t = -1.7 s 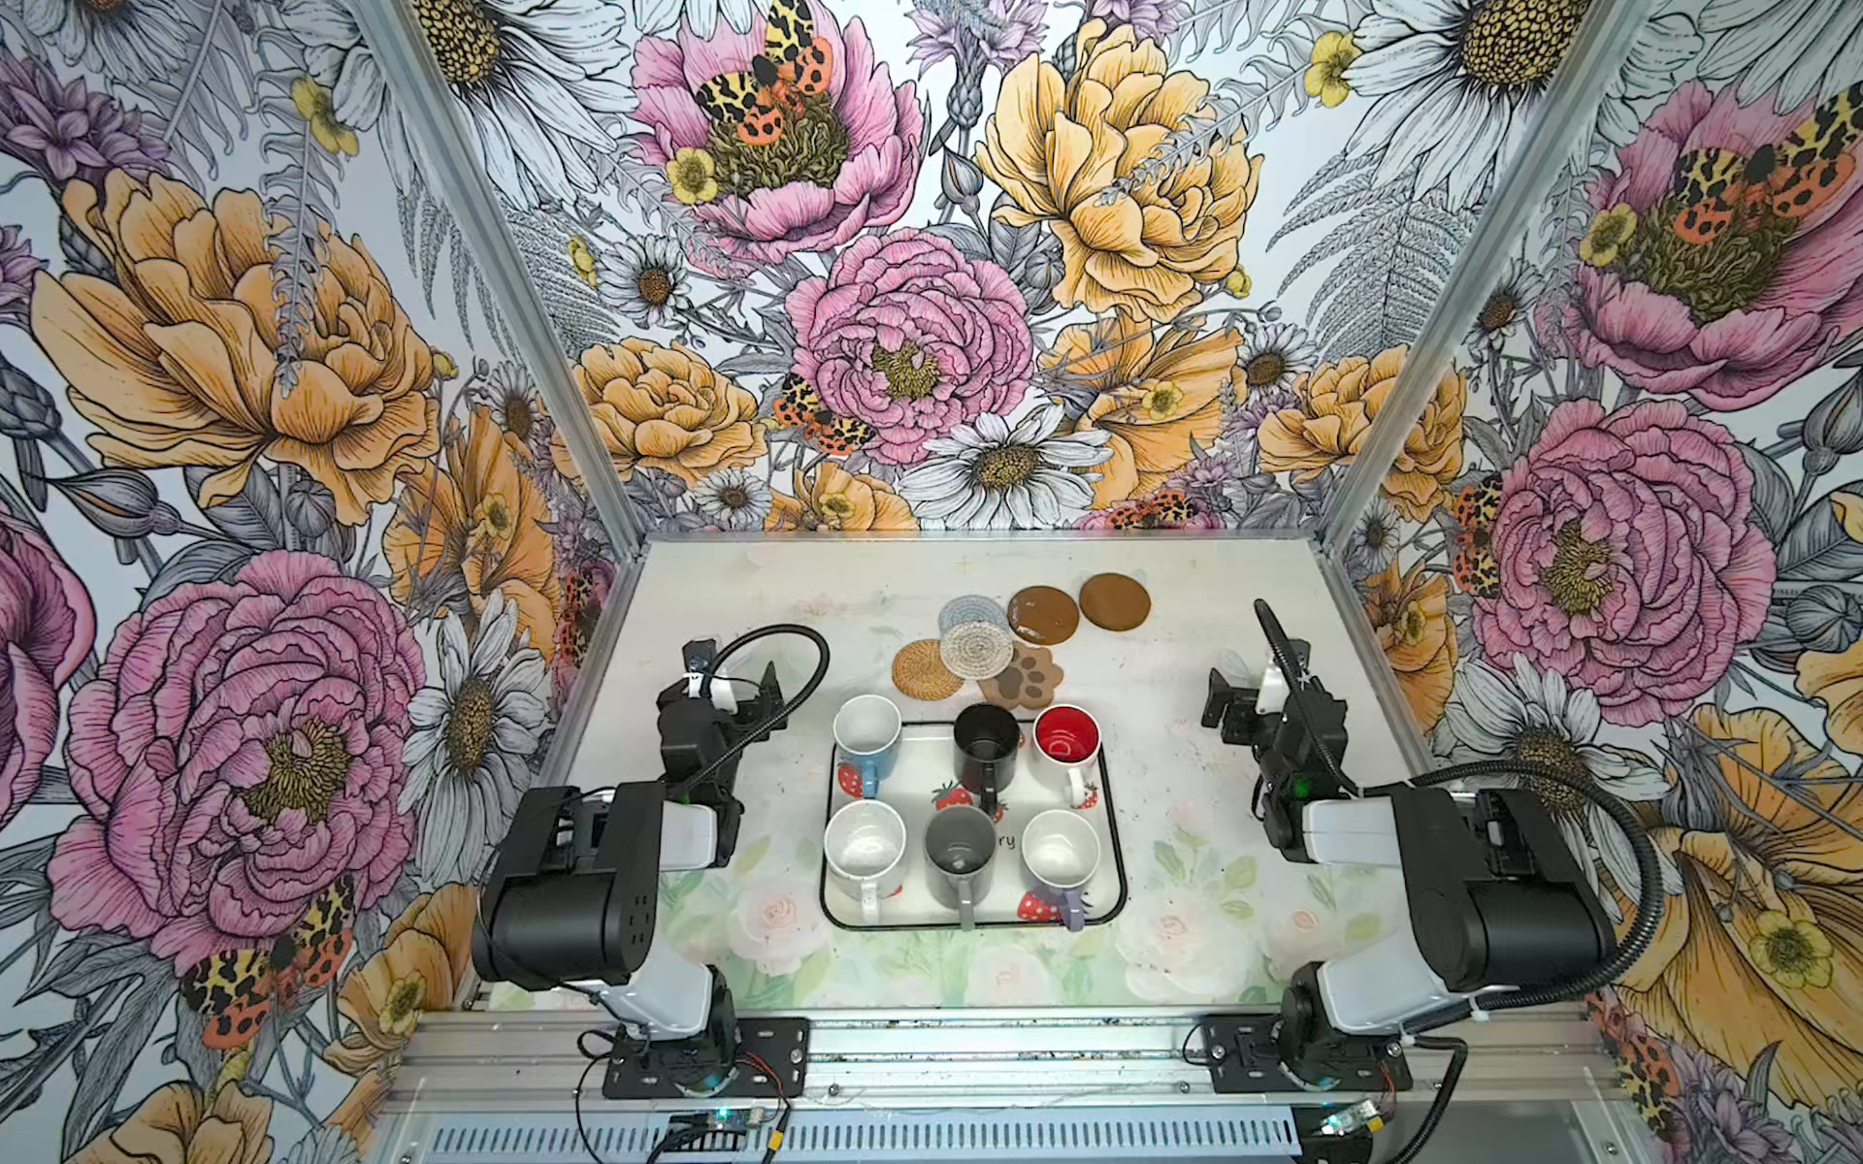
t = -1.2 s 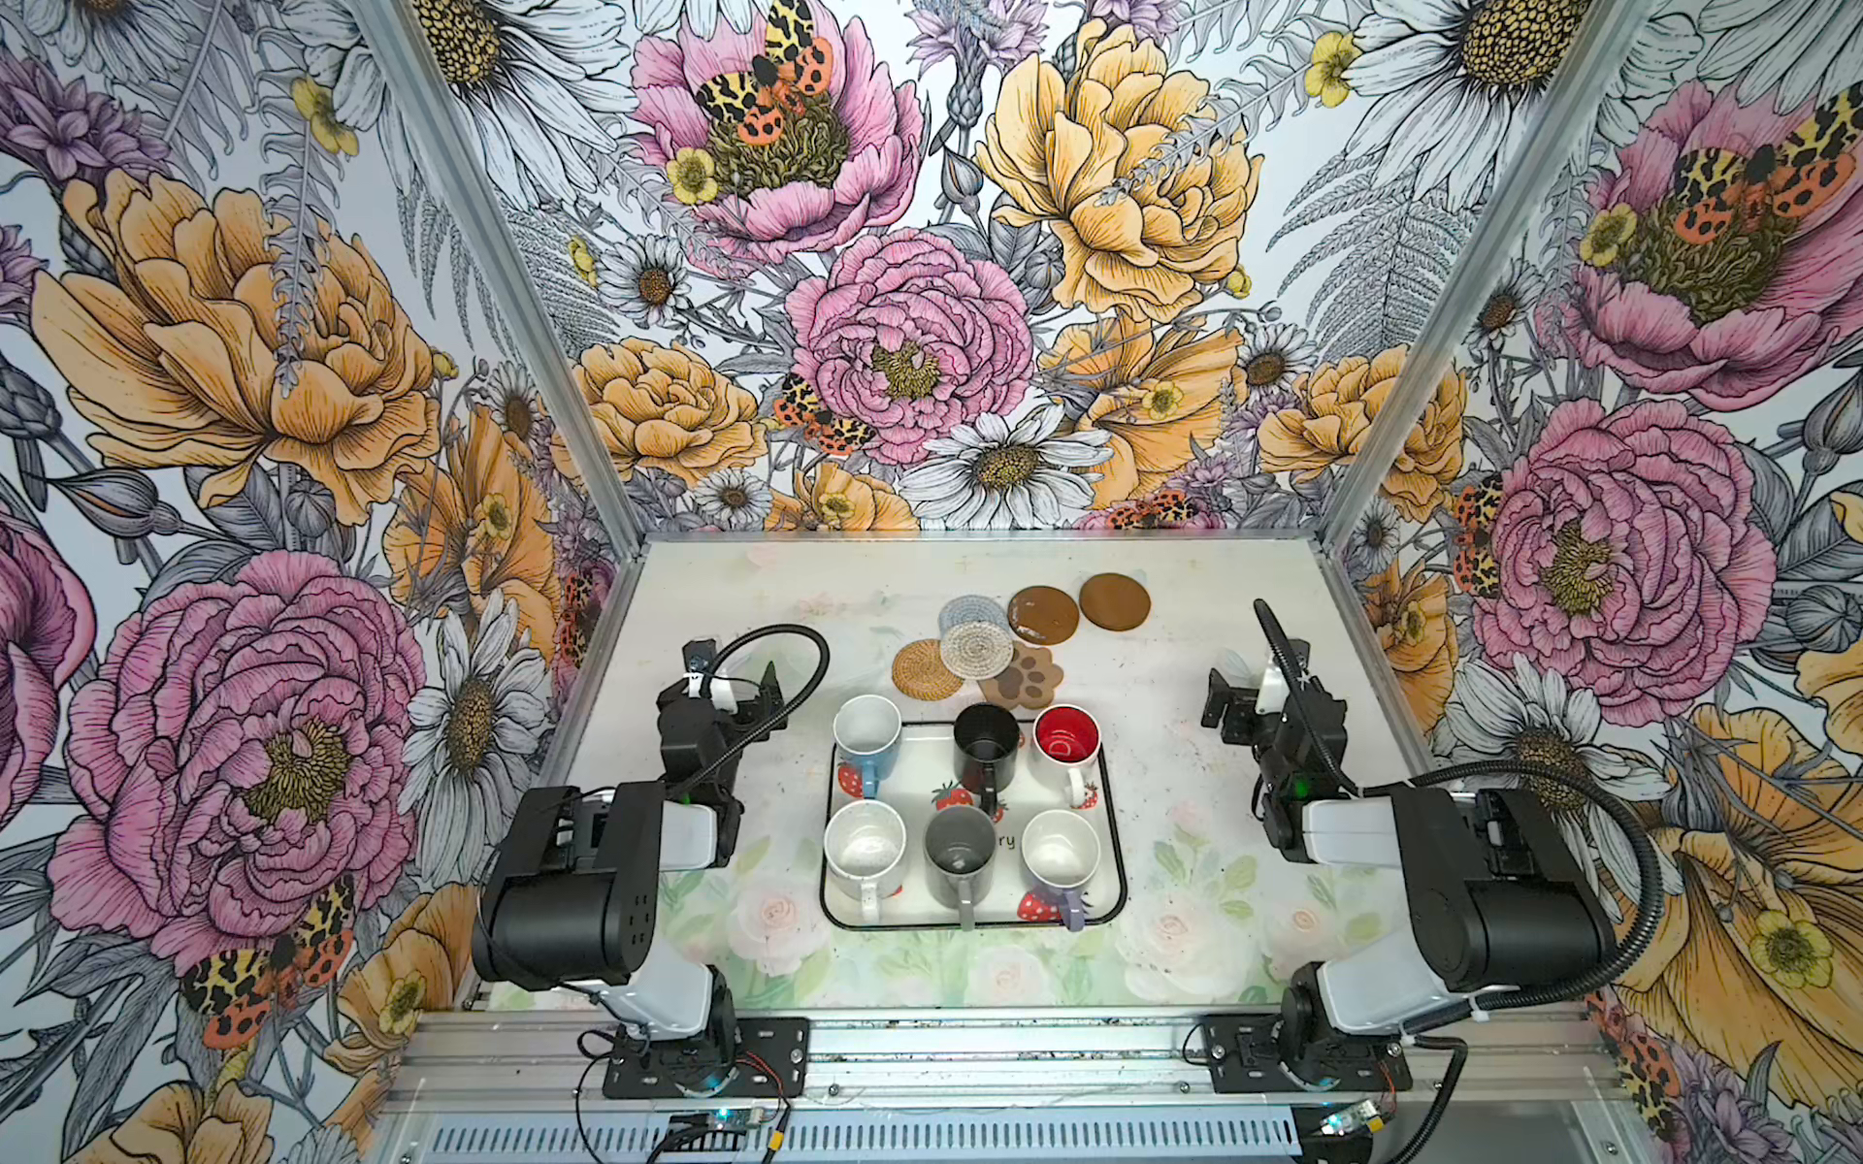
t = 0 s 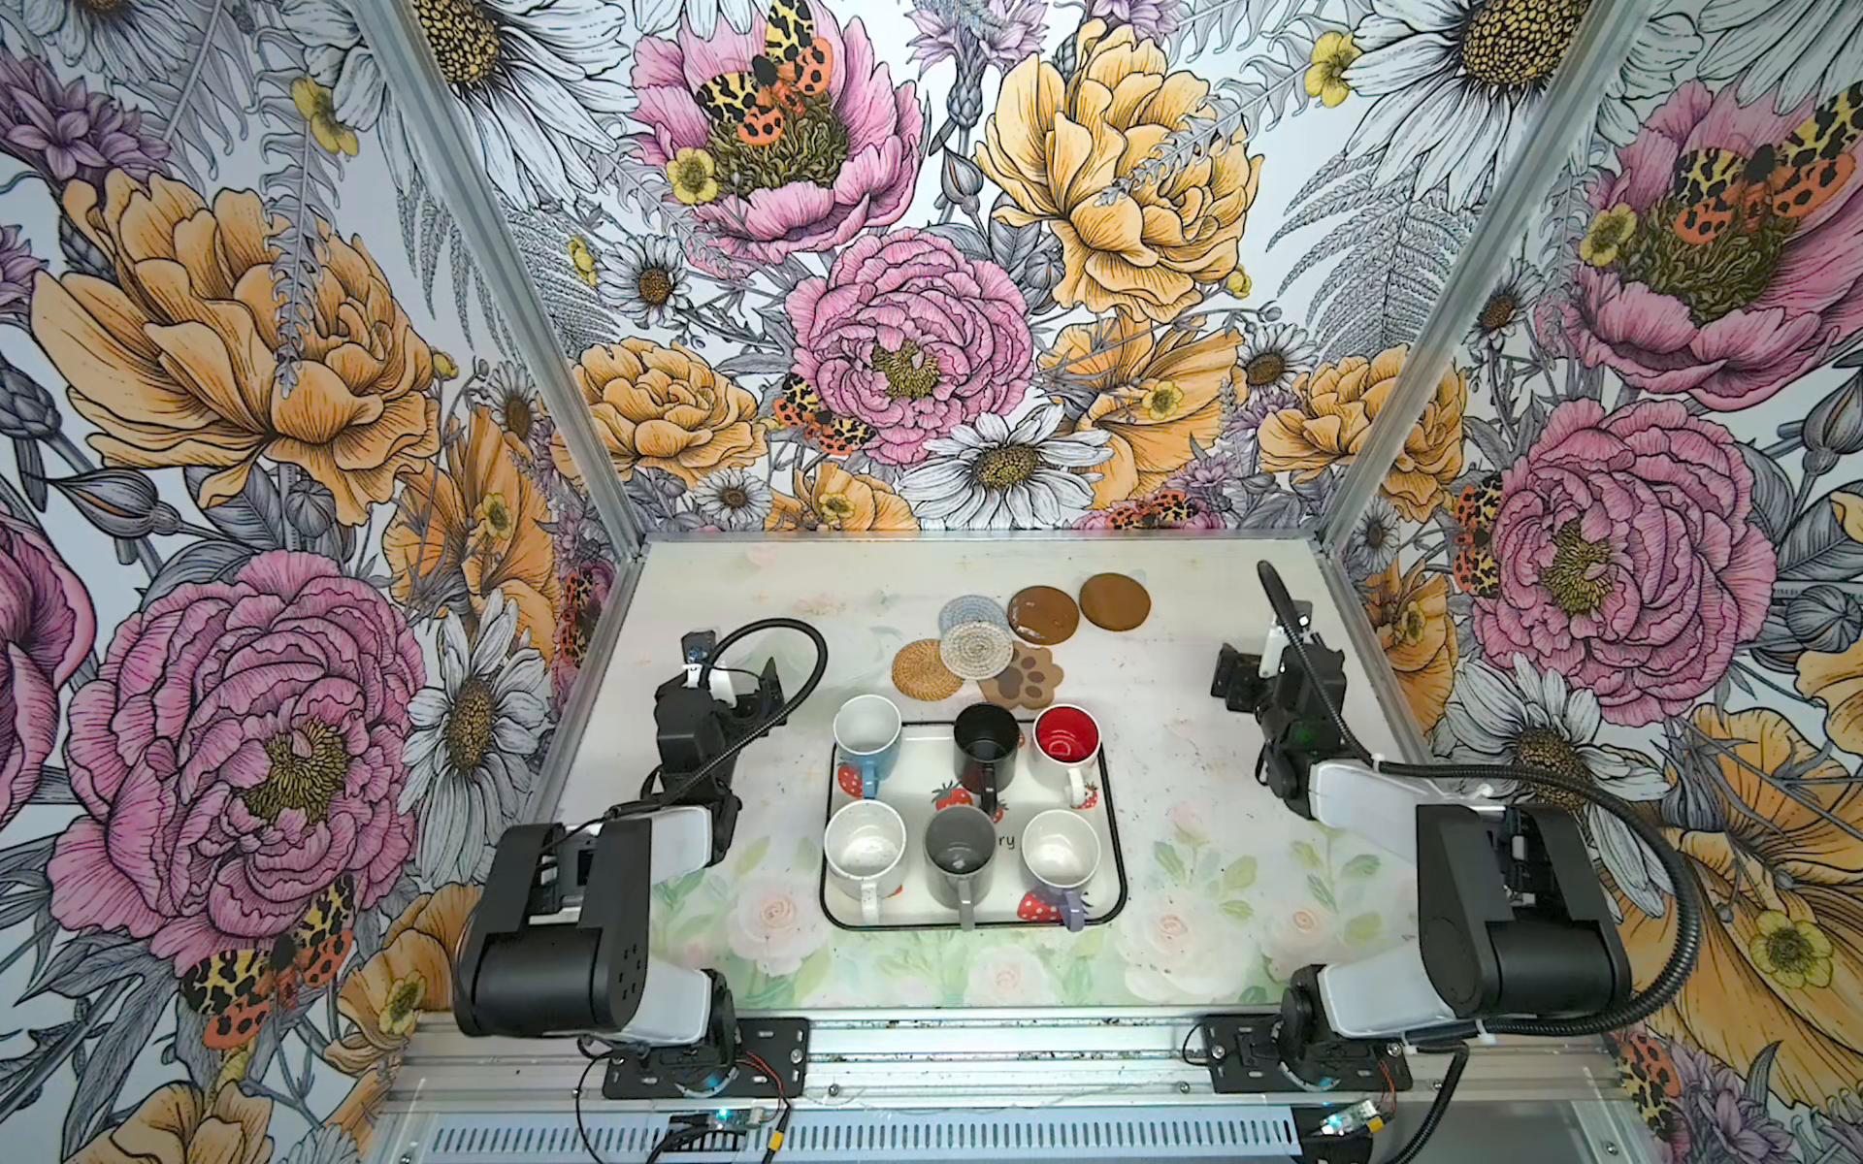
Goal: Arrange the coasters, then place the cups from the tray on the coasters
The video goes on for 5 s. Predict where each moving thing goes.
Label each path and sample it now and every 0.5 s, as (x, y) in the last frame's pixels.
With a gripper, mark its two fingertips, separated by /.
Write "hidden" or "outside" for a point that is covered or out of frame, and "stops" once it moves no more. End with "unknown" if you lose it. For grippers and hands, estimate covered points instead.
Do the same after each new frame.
plain brown round coaster: (1112, 602) (1112, 602) (1112, 602) (1112, 602) (1112, 602) (1112, 602) (1121, 615) (1133, 638) (1132, 657) stops
robot's left gripper: (701, 669)/(774, 664) (735, 600)/(802, 594) (793, 616)/(858, 616) (809, 613)/(875, 616) (808, 611)/(874, 615) (807, 609)/(873, 611) (857, 589)/(920, 594) (923, 576)/(981, 587) (930, 578)/(988, 590) stops
robot's right gripper: (1226, 651)/(1292, 659) (1166, 542)/(1226, 545) (1096, 549)/(1144, 549) (1072, 553)/(1110, 557) (1067, 559)/(1105, 565) (1065, 559)/(1100, 567) (1072, 568)/(1102, 575) (1095, 590)/(1124, 597) (1096, 628)/(1131, 624) (1084, 641)/(1125, 626) (1098, 656)/(1140, 640)

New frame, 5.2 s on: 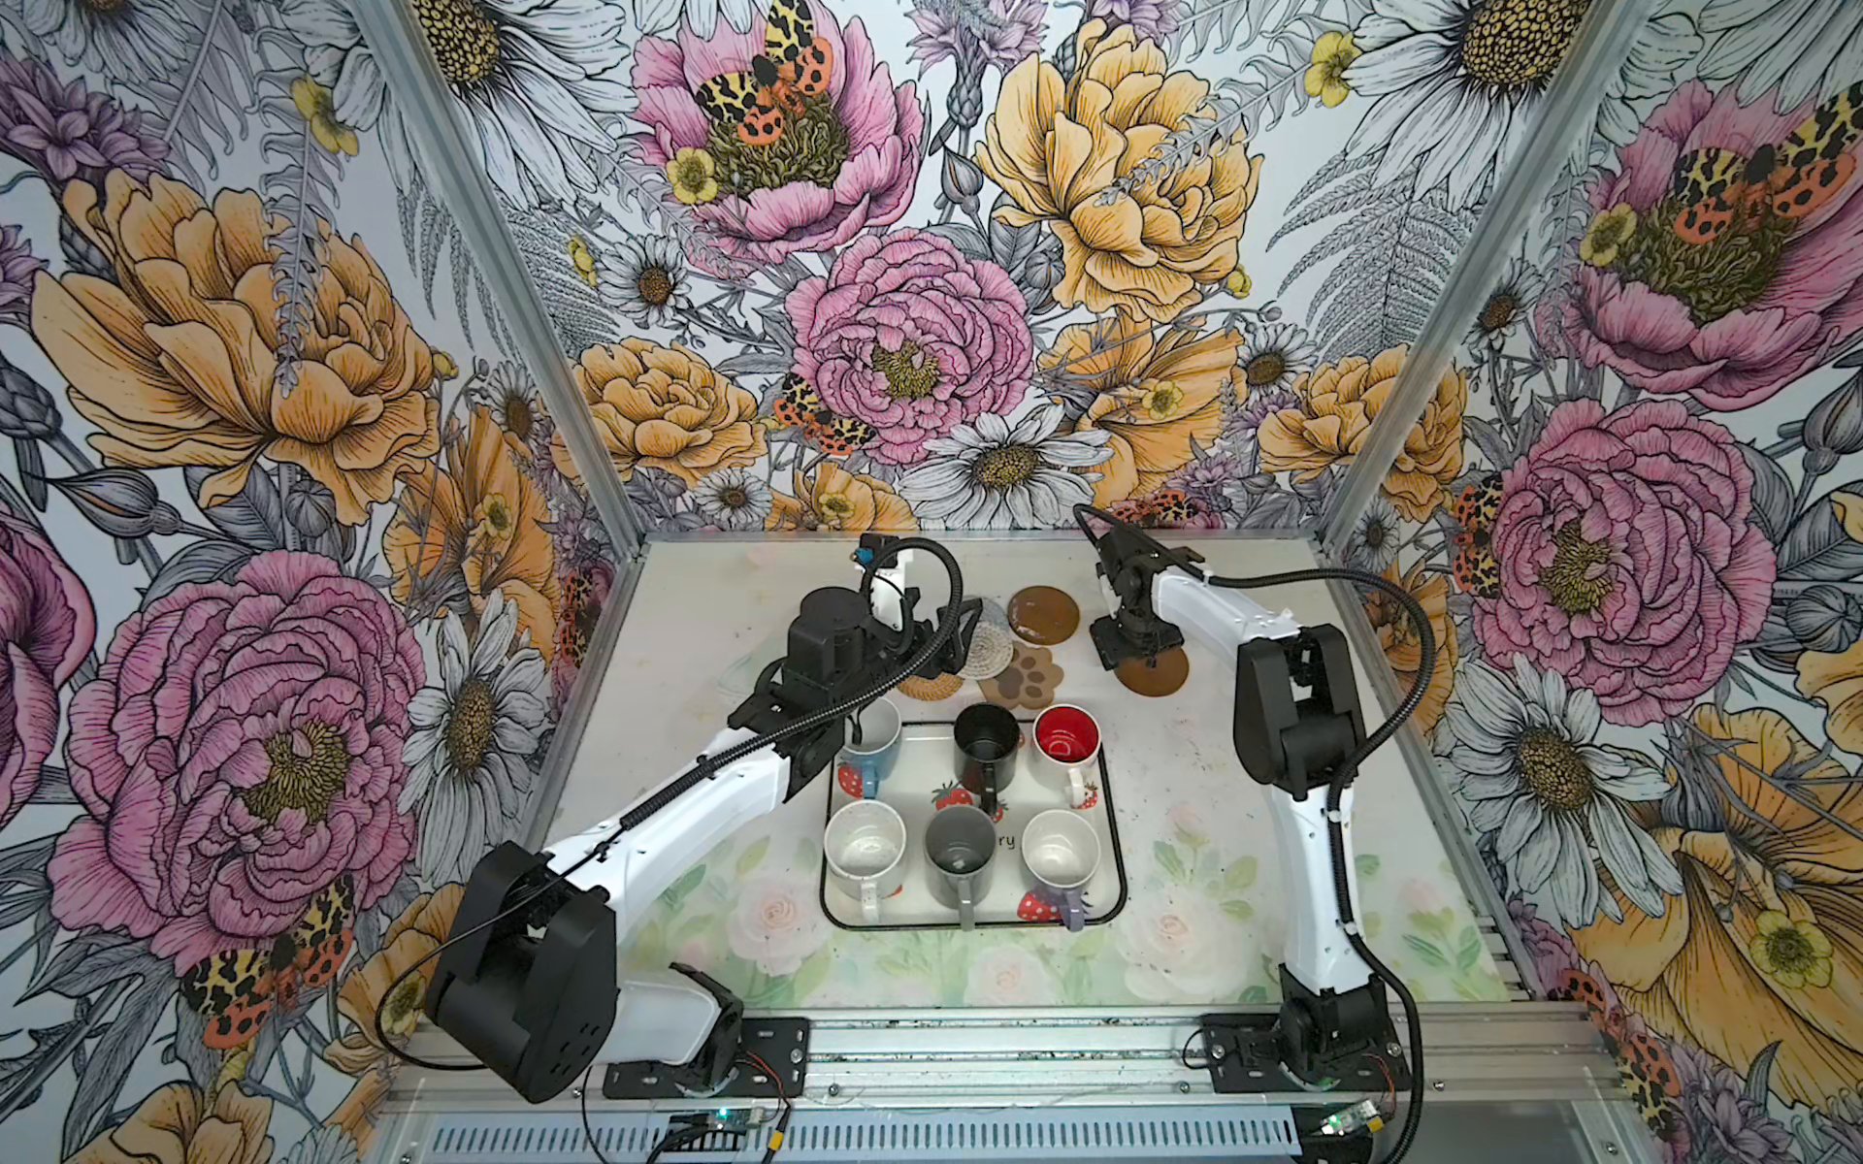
tan woven coaster: (926, 669) (926, 669) (926, 669) (926, 669) (926, 669) (885, 664) (833, 655) (813, 647) stops
robot's left gripper: (923, 593)/(981, 606) (903, 568)/(945, 574) (893, 596)/(908, 597) (920, 638)/(924, 638) (923, 656)/(925, 656) (881, 650)/(882, 650) (824, 642)/(825, 642) (801, 635)/(802, 635) (800, 604)/(801, 604) (805, 582)/(806, 582) (798, 589)/(800, 588)
robot's right gripper: (1113, 660)/(1155, 646) (1105, 636)/(1146, 628) (1060, 583)/(1094, 583) (1014, 597)/(1039, 601) (996, 606)/(1015, 610) (979, 628)/(995, 632) (978, 628)/(993, 632) (978, 628)/(993, 631) (1013, 613)/(1033, 620) (996, 634)/(1016, 641) (994, 644)/(996, 645)

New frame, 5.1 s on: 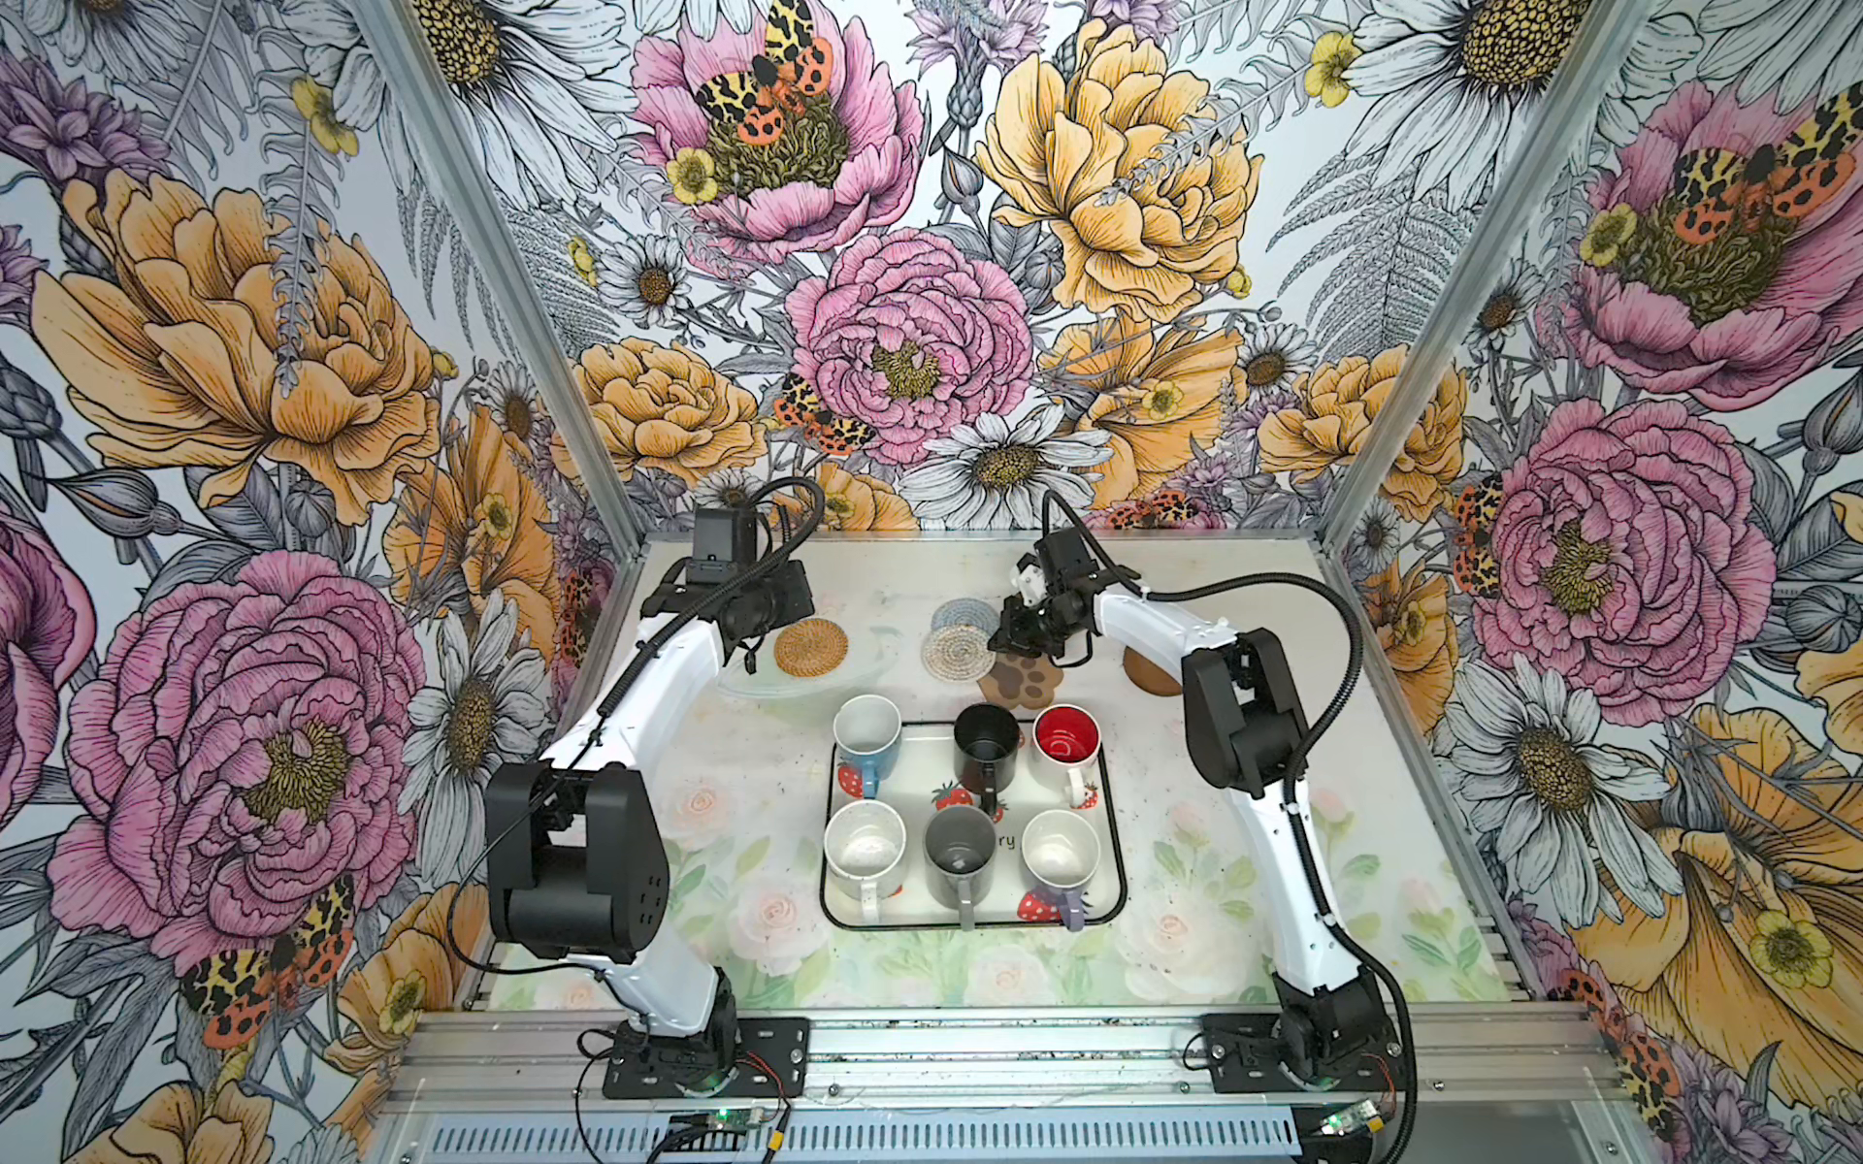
white speckled woven coaster: (955, 655) (928, 650) (902, 643) (885, 649) stops
robot's left gripper: (799, 595)/(801, 594) (802, 596)/(803, 596) (808, 603)/(809, 603) (816, 615)/(817, 614) (821, 624)/(822, 624) (826, 628)/(828, 627) (827, 628)/(828, 628) (828, 628)/(829, 628) (836, 627)/(837, 626) stops
robot's right gripper: (990, 646)/(992, 647) (962, 641)/(964, 641) (935, 633)/(937, 634) (921, 640)/(923, 640) (916, 635)/(918, 636) (909, 637)/(911, 638) (902, 636)/(912, 641) (908, 634)/(929, 643) (938, 595)/(948, 599) (962, 598)/(968, 601) (957, 628)/(960, 629)

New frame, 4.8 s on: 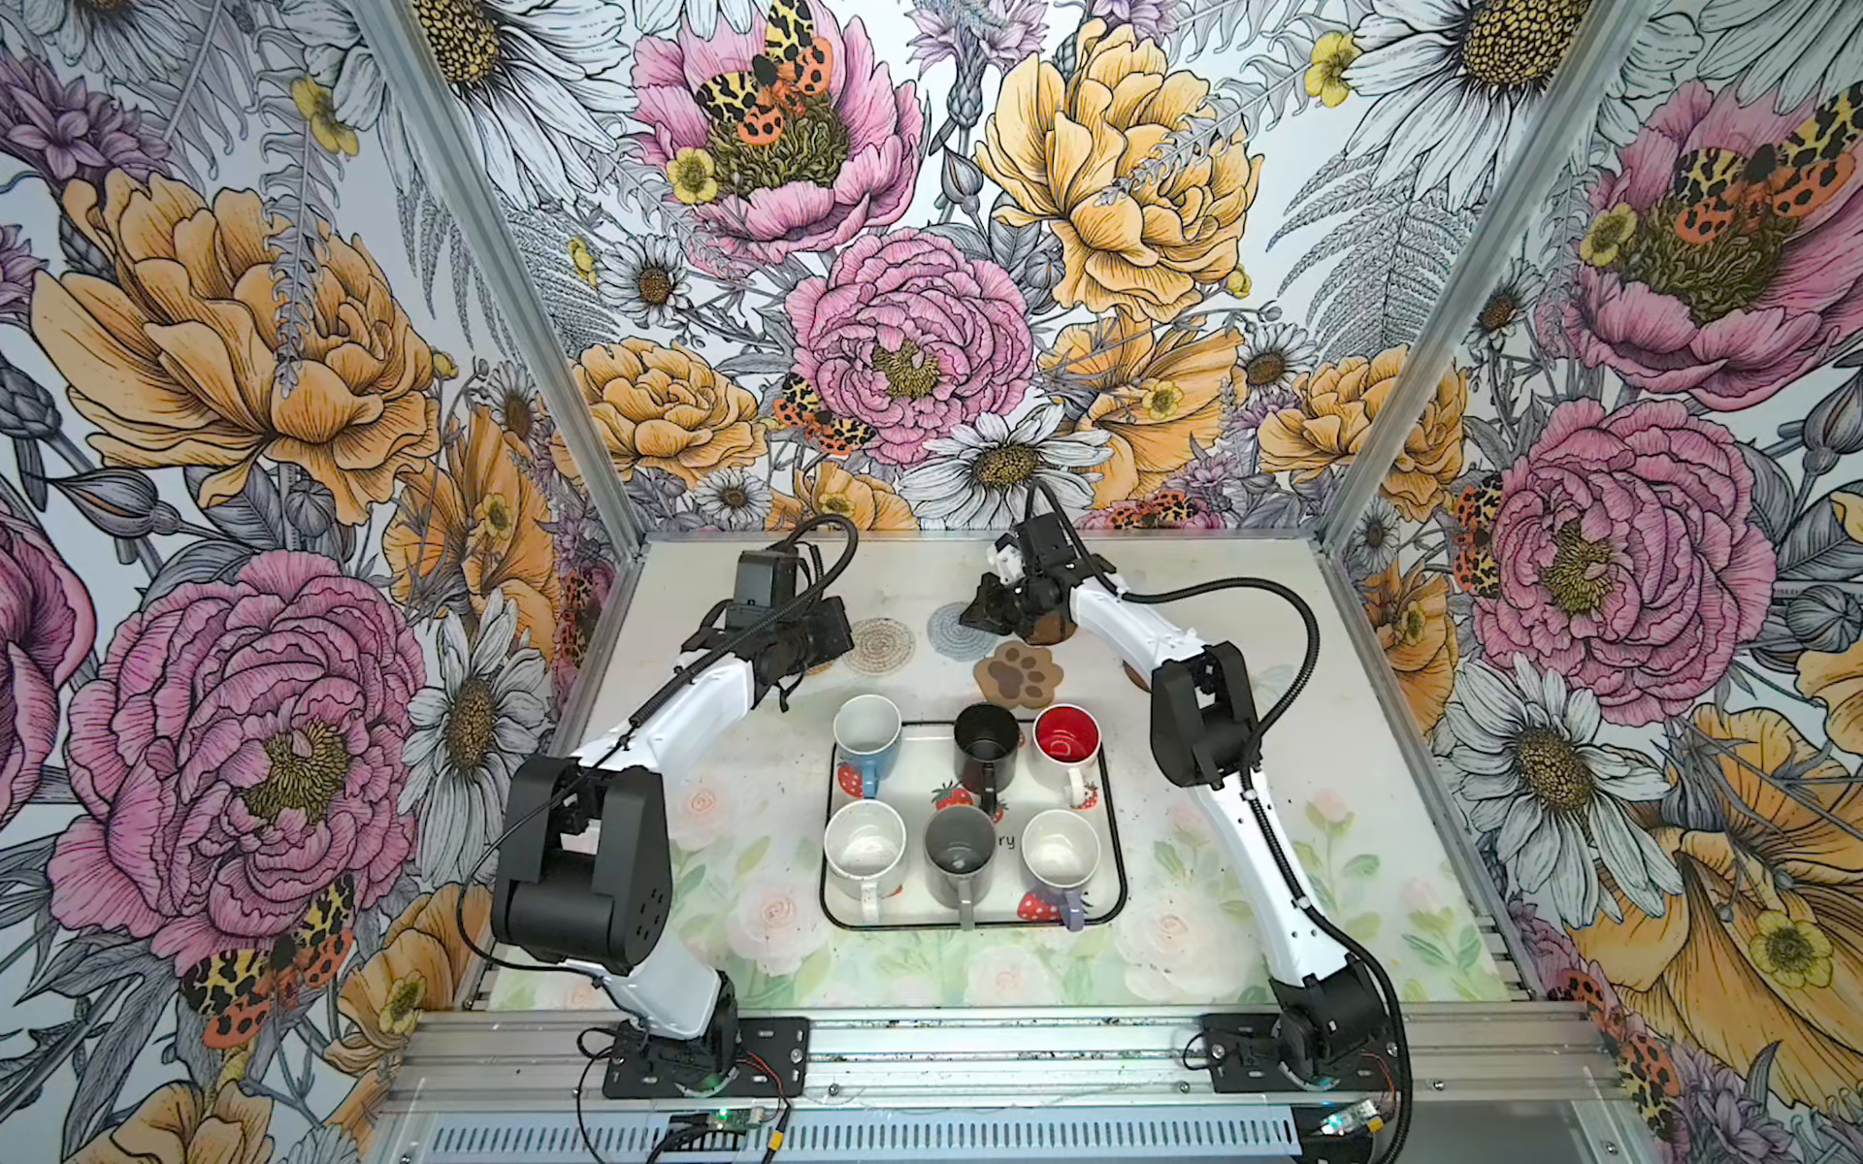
robot's left gripper: (846, 629)/(847, 629) (847, 631)/(848, 630) (851, 632)/(852, 631) (852, 632)/(854, 631) (886, 603)/(887, 603) (979, 595)/(991, 593) (1023, 588)/(1046, 585) (1011, 598)/(1036, 594) (1010, 598)/(1035, 594) (1012, 602)/(1037, 598) (1039, 608)/(1062, 607)
robot's right gripper: (960, 620)/(963, 621) (950, 640)/(953, 641) (945, 651)/(947, 652) (937, 642)/(948, 646) (977, 604)/(990, 610) (1039, 594)/(1059, 603) (1057, 589)/(1081, 600) (1066, 599)/(1091, 612) (1067, 606)/(1093, 620) (1067, 606)/(1092, 620) (1082, 616)/(1105, 628)

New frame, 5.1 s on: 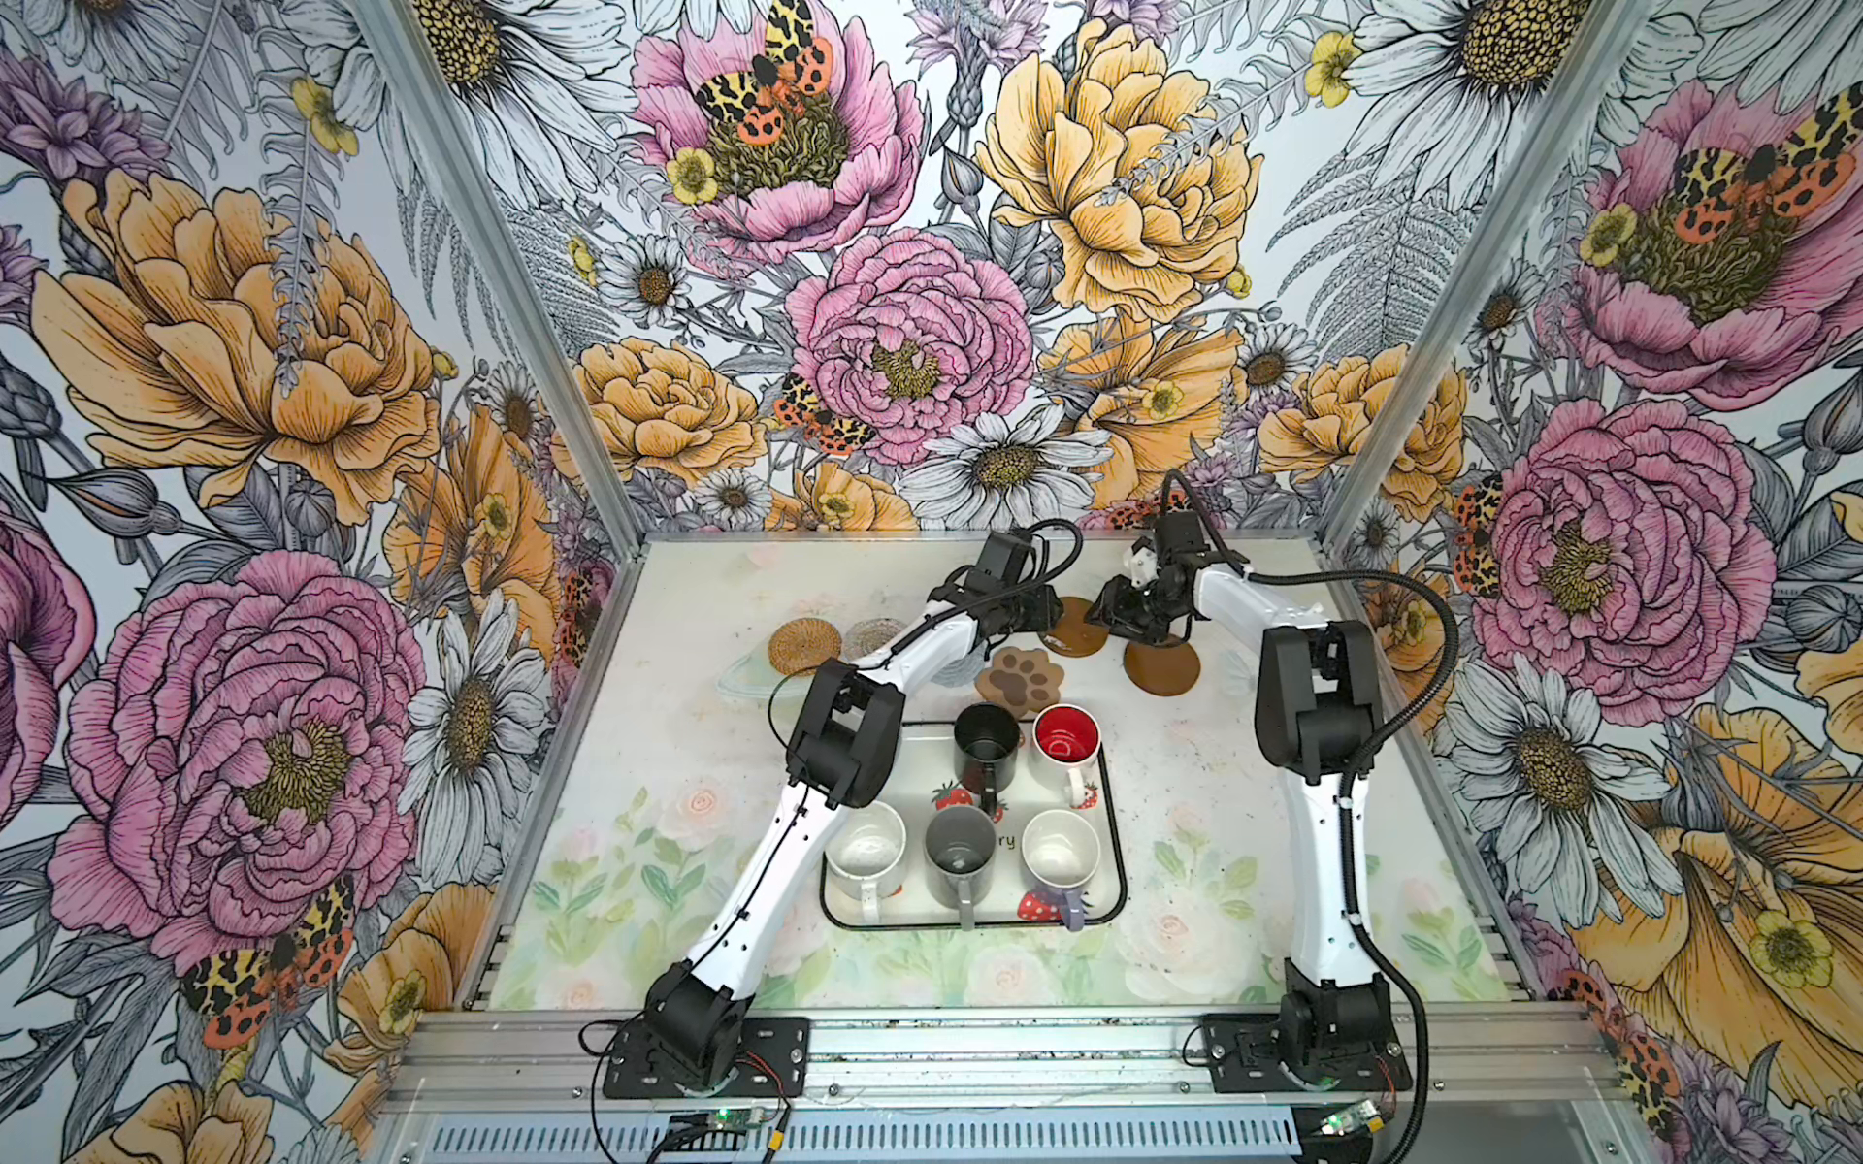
brown round coaster with white mark: (1071, 626) (1085, 639) (1095, 650) (1107, 659) stops
robot's left gripper: (1043, 611)/(1065, 609) (1058, 621)/(1078, 621) (1068, 628)/(1087, 630) (1083, 638)/(1102, 641) (1077, 636)/(1102, 639) (1046, 601)/(1072, 602) (980, 624)/(1007, 623) (962, 675)/(988, 674) (966, 679)/(993, 677) (981, 683)/(1006, 682) (987, 668)/(1011, 666)
robot's right gripper: (1085, 619)/(1109, 630) (1099, 638)/(1122, 648) (1108, 650)/(1132, 659) (1122, 661)/(1148, 670) (1126, 647)/(1157, 658) (1109, 639)/(1139, 648) (1053, 666)/(1078, 672) (1041, 675)/(1067, 683) (1041, 678)/(1067, 686) (1038, 678)/(1063, 685) (1039, 663)/(1062, 672)

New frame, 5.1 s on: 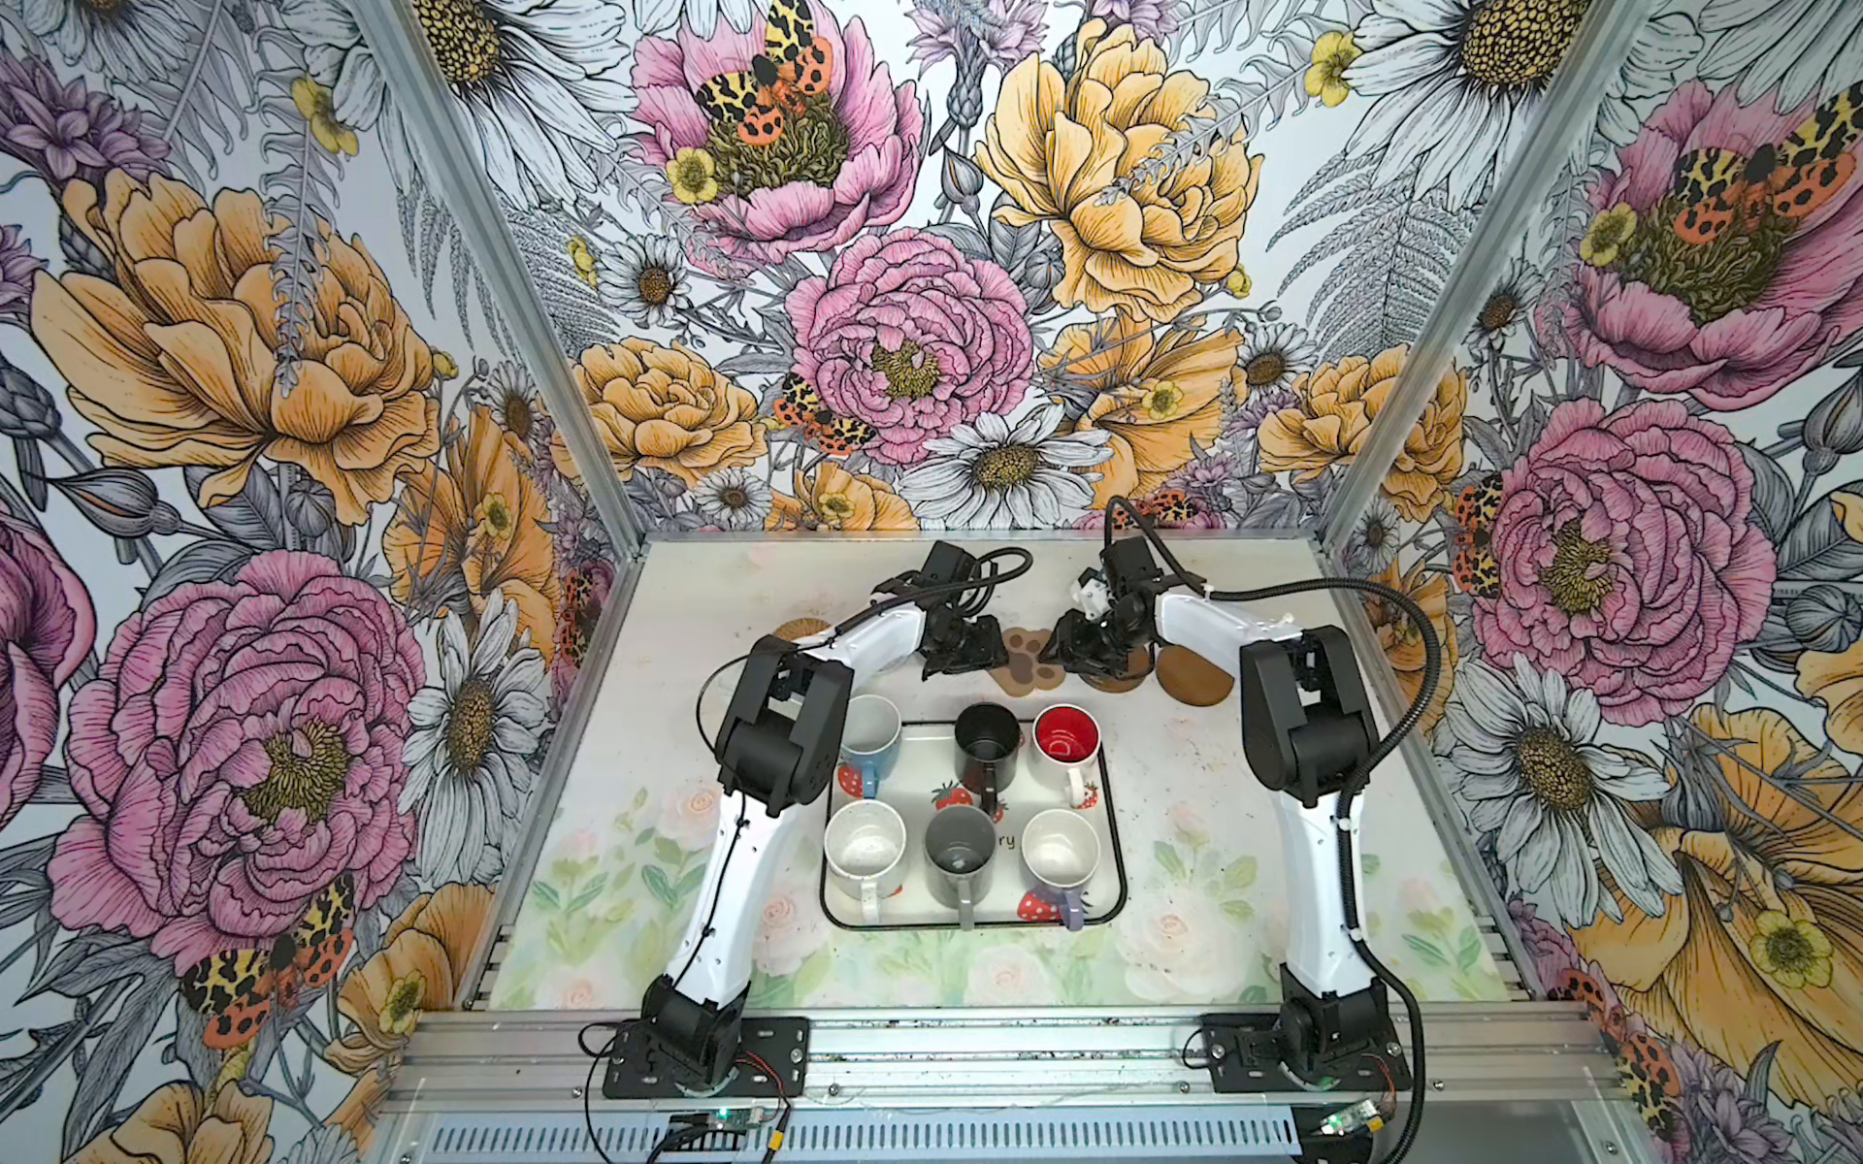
robot's left gripper: (987, 666)/(1011, 663) (988, 665)/(1013, 661) (990, 656)/(1017, 652) (993, 647)/(1020, 643) (976, 619)/(1003, 614) (936, 607)/(964, 601) (924, 618)/(953, 613) stops
robot's right gripper: (1039, 660)/(1062, 669) (1041, 648)/(1064, 657) (1043, 644)/(1067, 654) (1038, 624)/(1062, 634) (1047, 637)/(1071, 646) (1054, 661)/(1079, 670) (1048, 662)/(1071, 672) (1040, 645)/(1062, 655) (1049, 630)/(1072, 641) (1135, 623)/(1160, 637) (1127, 667)/(1152, 682)

